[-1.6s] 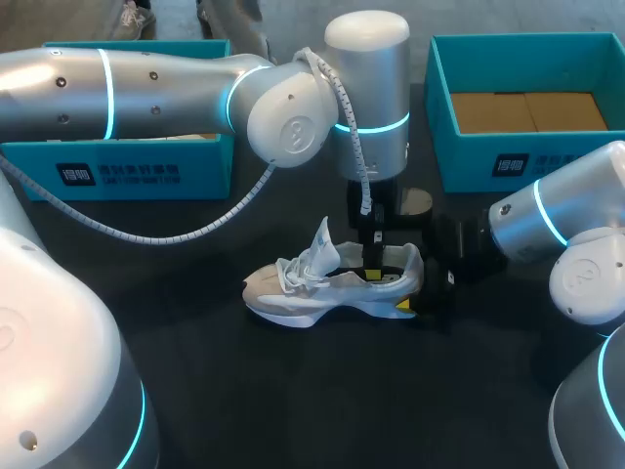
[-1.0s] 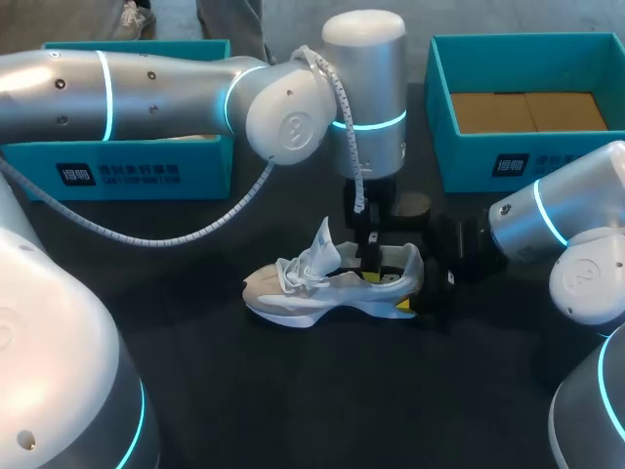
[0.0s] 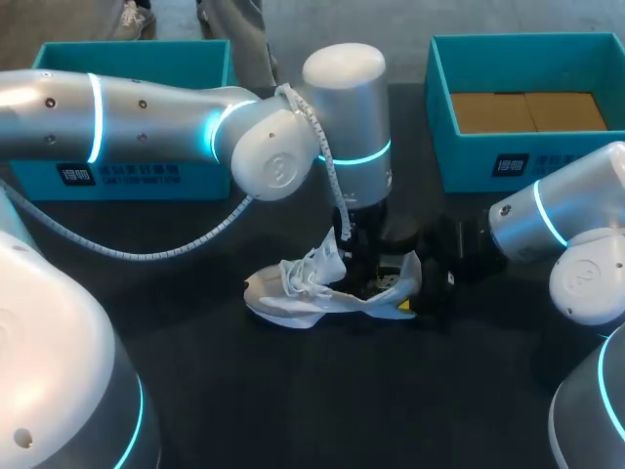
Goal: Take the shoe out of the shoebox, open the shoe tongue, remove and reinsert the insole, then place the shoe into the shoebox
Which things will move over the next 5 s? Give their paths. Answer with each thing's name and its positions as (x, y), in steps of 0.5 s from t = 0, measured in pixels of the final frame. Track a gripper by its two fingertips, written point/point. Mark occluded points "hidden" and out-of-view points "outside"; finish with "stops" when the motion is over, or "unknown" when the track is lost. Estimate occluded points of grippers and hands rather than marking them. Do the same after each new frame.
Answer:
blue and black insole: (332, 289) (332, 289) (332, 288) (332, 287) (332, 282) (335, 277) (340, 273) (345, 271) stops
robot's left gripper: (369, 280)/(362, 305) (366, 280)/(360, 300) (360, 283)/(359, 288) (354, 285)/(354, 286) (347, 281)/(347, 282) (349, 266)/(349, 268) (362, 256)/(361, 257) (371, 248)/(363, 267) (374, 244)/(365, 276) (369, 248)/(363, 274) (375, 245)/(372, 271)

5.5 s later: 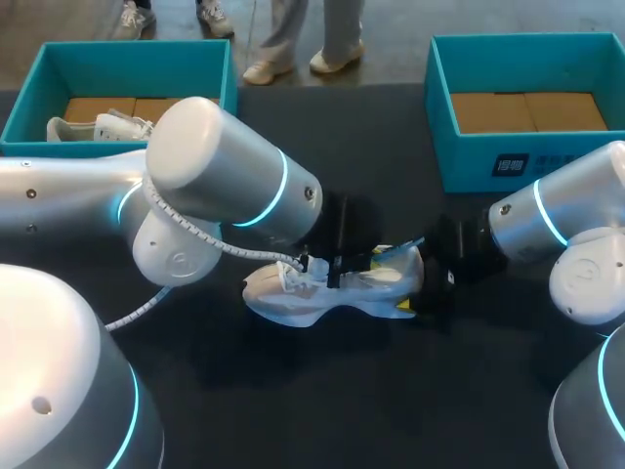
blue and black insole: (348, 269) (359, 261) (369, 254) (372, 249) (372, 240) (370, 233) (372, 231) (384, 208) (389, 212) (394, 216) (394, 201)
robot's left gripper: (375, 256)/(375, 265) (382, 250)/(382, 252) (402, 237)/(401, 239) (400, 228)/(399, 229) (394, 214)/(392, 215) (380, 205)/(378, 206) (383, 202)/(381, 204) (392, 180)/(391, 181) (388, 170)/(387, 171) (391, 172)/(390, 173) (385, 158)/(384, 158)

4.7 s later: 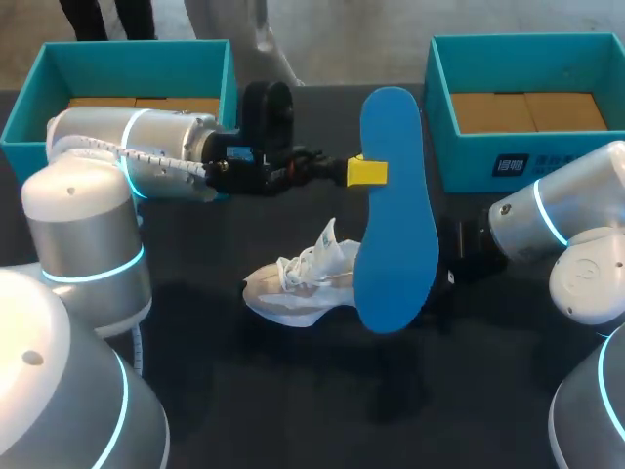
blue and black insole: (395, 218) (392, 189) (404, 195) (401, 201) (385, 207) (377, 212) stops
robot's left gripper: (388, 171)/(387, 171) (384, 139)/(383, 139) (397, 127)/(396, 127) (396, 144)/(395, 144) (381, 150)/(380, 150) (371, 156)/(370, 156) stops
robot's right gripper: (399, 306)/(400, 270) (399, 306)/(400, 270) (399, 306)/(400, 270) (399, 306)/(400, 270) (399, 306)/(400, 270) (399, 306)/(400, 270) (399, 306)/(400, 270) (399, 306)/(400, 270) (399, 308)/(401, 268) (406, 302)/(413, 262) (410, 298)/(422, 259)

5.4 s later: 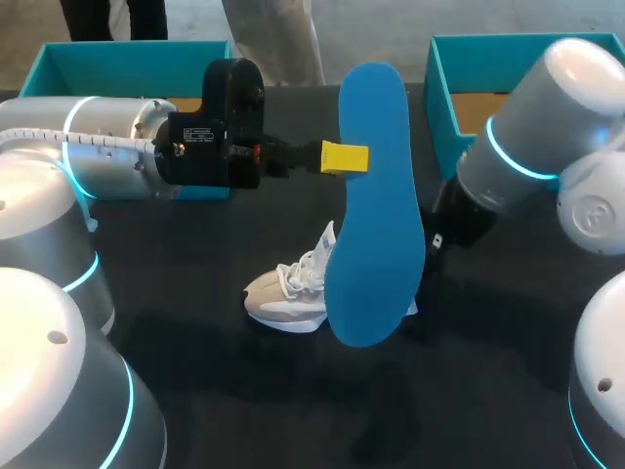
white and beige sneaker: (334, 287) (334, 287) (334, 287) (334, 287) (334, 287) (334, 287) (333, 282) (332, 273) (331, 264) (335, 255) (341, 246)
robot's right gripper: (407, 286)/(420, 247) (404, 275)/(413, 233) (400, 278)/(398, 233) (398, 280)/(397, 235) (398, 280)/(397, 235) (384, 262)/(382, 218) (367, 269)/(367, 227) (364, 273)/(365, 247) (365, 264)/(366, 262) (373, 249)/(374, 248) (379, 248)/(380, 248)

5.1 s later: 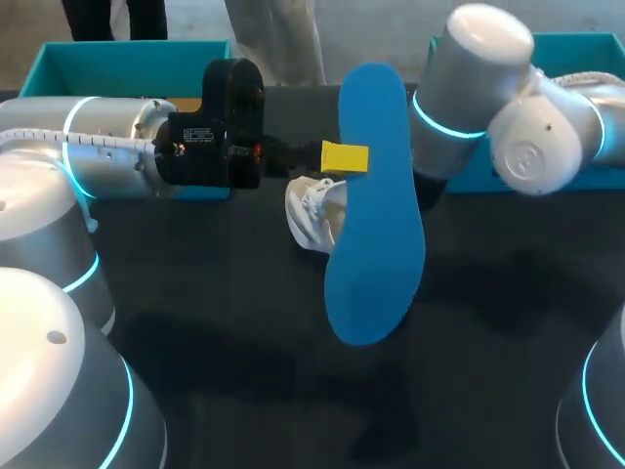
robot's right gripper: (378, 249)/(380, 248) (371, 252)/(373, 252) (374, 260)/(376, 259) (365, 262)/(376, 262) (349, 256)/(392, 252) (352, 250)/(396, 246) (347, 232)/(391, 234) (368, 210)/(405, 220) (379, 176)/(407, 189) (388, 167)/(408, 185) (390, 156)/(411, 180)

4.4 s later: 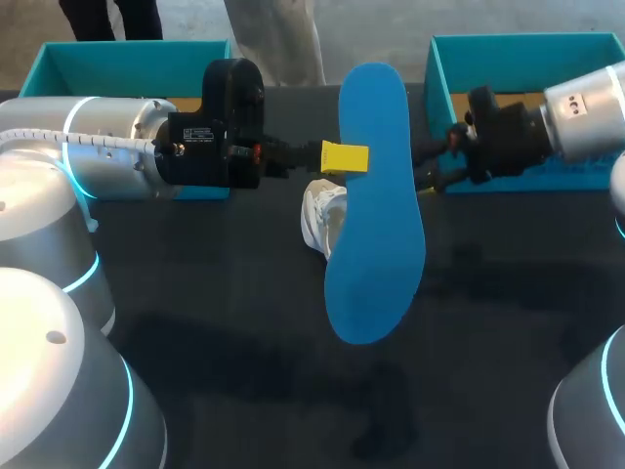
blue and black insole: (376, 211) (376, 211) (376, 211) (376, 212) (372, 212) (357, 201) (350, 184) (343, 167) (341, 181) (338, 182) (340, 176)
robot's left gripper: (369, 158)/(368, 158) (369, 158)/(368, 158) (369, 158)/(368, 158) (369, 158)/(368, 158) (369, 167)/(369, 167) (350, 178)/(349, 179) (343, 148)/(343, 150) (337, 162)/(336, 165) (335, 176)/(334, 178) (330, 181)/(329, 184) (332, 189)/(331, 191)
robot's right gripper: (389, 169)/(408, 187) (386, 163)/(407, 182) (403, 139)/(422, 176) (410, 137)/(418, 175) stops

